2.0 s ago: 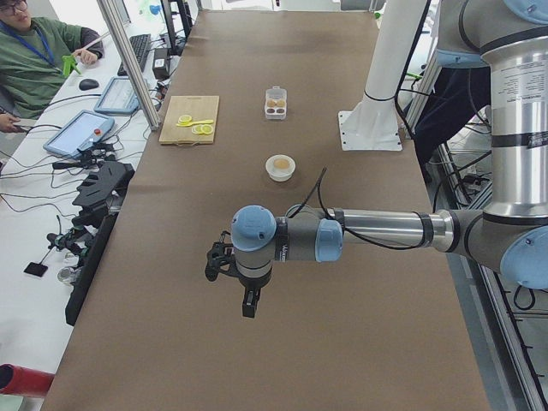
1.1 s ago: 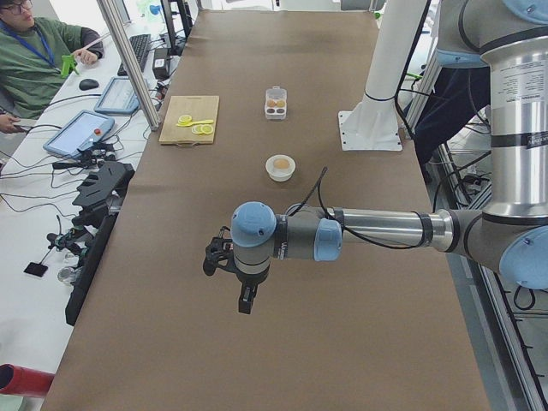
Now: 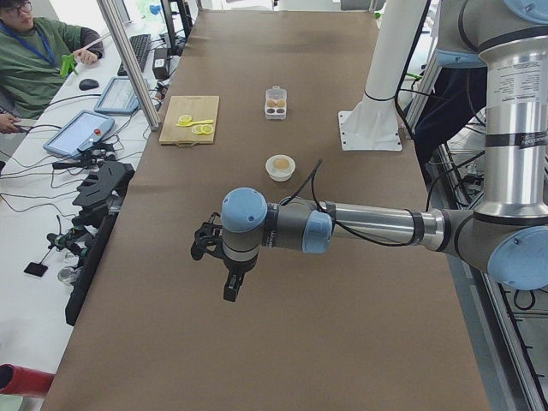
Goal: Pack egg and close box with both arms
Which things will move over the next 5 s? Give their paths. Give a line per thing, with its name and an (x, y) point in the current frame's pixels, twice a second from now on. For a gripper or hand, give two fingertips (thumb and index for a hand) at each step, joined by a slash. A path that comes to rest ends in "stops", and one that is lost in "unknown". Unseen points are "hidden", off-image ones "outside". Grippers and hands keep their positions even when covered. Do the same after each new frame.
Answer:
hand on the left: (21, 120)/(21, 130) (20, 120)/(21, 130) (20, 120)/(21, 130) (20, 120)/(21, 130) (20, 120)/(21, 130) (20, 120)/(21, 130) (20, 120)/(21, 130) (20, 120)/(21, 130) (20, 120)/(21, 130) (20, 120)/(21, 130) (15, 98)/(17, 106)
robot's left gripper: (233, 294)/(244, 264) (203, 281)/(220, 253) (189, 263)/(209, 238) (195, 229)/(215, 207) (206, 201)/(222, 180) (220, 176)/(230, 155) (241, 158)/(244, 139) (264, 157)/(266, 143) (275, 161)/(277, 150) (276, 165)/(279, 155) (277, 166)/(280, 155)
robot's right gripper: (276, 9)/(273, 1) (269, 8)/(265, 1) (265, 11)/(261, 3) (261, 19)/(258, 12) (257, 25)/(256, 18) (258, 30)/(258, 24) (259, 36)/(260, 29) stops

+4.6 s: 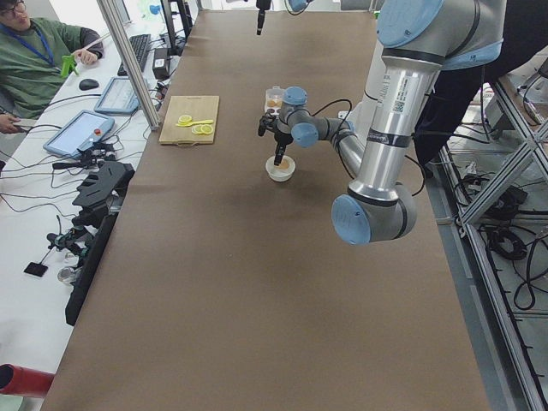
brown egg: (281, 164) (281, 164) (281, 164) (281, 164) (281, 164) (281, 163) (281, 163) (281, 162) (281, 155) (279, 140) (276, 126)
hand on the left: (20, 120)/(21, 130) (13, 89)/(15, 96) (7, 57)/(10, 63) outside outside outside outside (12, 109)/(15, 120) (14, 113)/(20, 125) (17, 117)/(24, 129) (17, 117)/(23, 129)
robot's left gripper: (276, 165)/(279, 155) (278, 166)/(280, 155) (277, 169)/(280, 158) (277, 170)/(280, 159) (277, 172)/(280, 161) (278, 172)/(280, 162) (277, 172)/(280, 163) (277, 170)/(280, 162) (278, 161)/(280, 154) (277, 145)/(279, 136) (275, 129)/(277, 121)

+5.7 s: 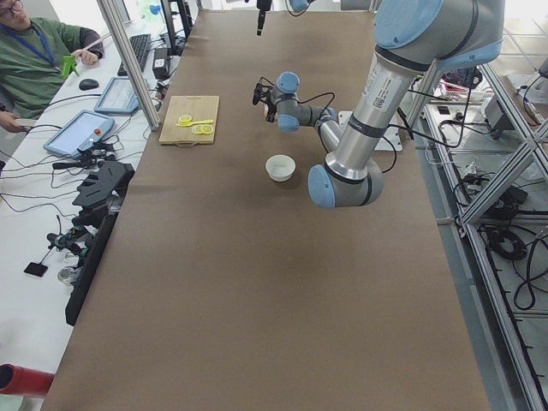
brown egg: (271, 116) (278, 110) (278, 108) (277, 107) (276, 105) (277, 105) (278, 105) (279, 106) stops
robot's left gripper: (268, 119)/(270, 110) (276, 108)/(279, 99) (272, 92)/(278, 84) (268, 99)/(275, 92) (273, 104)/(279, 98) stops

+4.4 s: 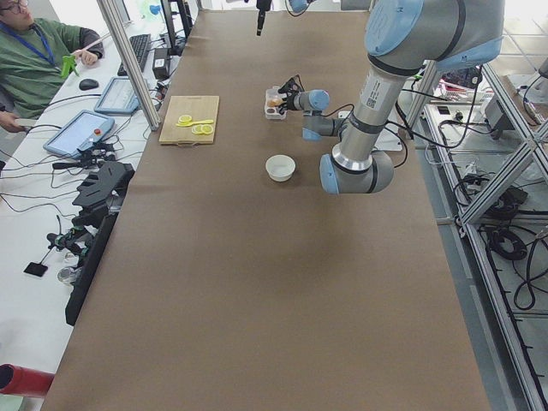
hand on the left: (17, 117)/(24, 129) (17, 117)/(24, 129) (17, 117)/(24, 129) (17, 117)/(24, 129) (17, 117)/(24, 129) (17, 117)/(24, 129) (17, 117)/(24, 129) (16, 76)/(17, 78) (15, 33)/(11, 26) outside outside
robot's left gripper: (276, 106)/(282, 100) (277, 106)/(282, 100) (277, 106)/(283, 99) (276, 106)/(283, 98) (276, 103)/(283, 96) (269, 99)/(269, 98) (260, 106)/(260, 106) (266, 114)/(266, 114) (274, 117)/(274, 117) (275, 118)/(275, 118) (278, 119)/(278, 119)
robot's right gripper: (259, 37)/(260, 30) (259, 37)/(260, 30) (259, 37)/(260, 30) (259, 37)/(260, 30) (259, 37)/(260, 30) (259, 38)/(260, 31) (260, 40)/(260, 33) (260, 40)/(260, 33) (262, 45)/(263, 39) (265, 52)/(267, 48) (266, 54)/(268, 50)

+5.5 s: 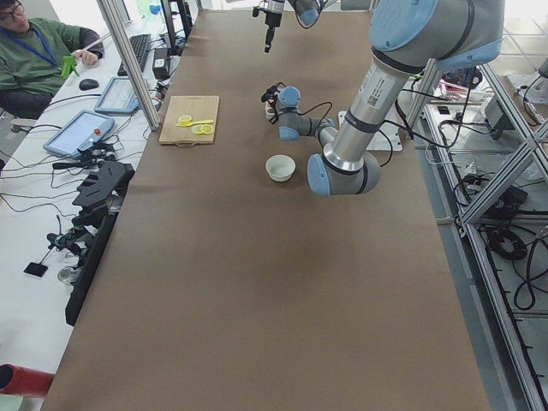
robot's right gripper: (266, 55)/(268, 51) (266, 56)/(268, 52) (267, 57)/(268, 53) (268, 61)/(271, 57) (271, 71)/(275, 68) (272, 77)/(275, 75) (274, 81)/(275, 81) (274, 84)/(275, 84) (276, 87)/(277, 87) stops

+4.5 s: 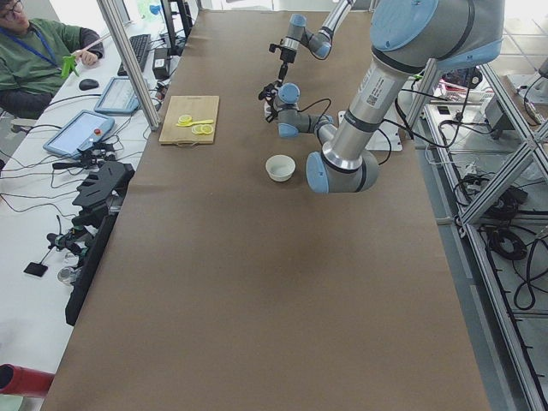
robot's right gripper: (277, 89)/(278, 89) (278, 89)/(278, 89) (278, 88)/(278, 88) (278, 83)/(278, 83) (277, 78)/(277, 78) (277, 77)/(277, 77) (275, 77)/(275, 77) (273, 78)/(273, 78) (273, 79)/(273, 79) (273, 81)/(273, 81) (274, 84)/(275, 84)

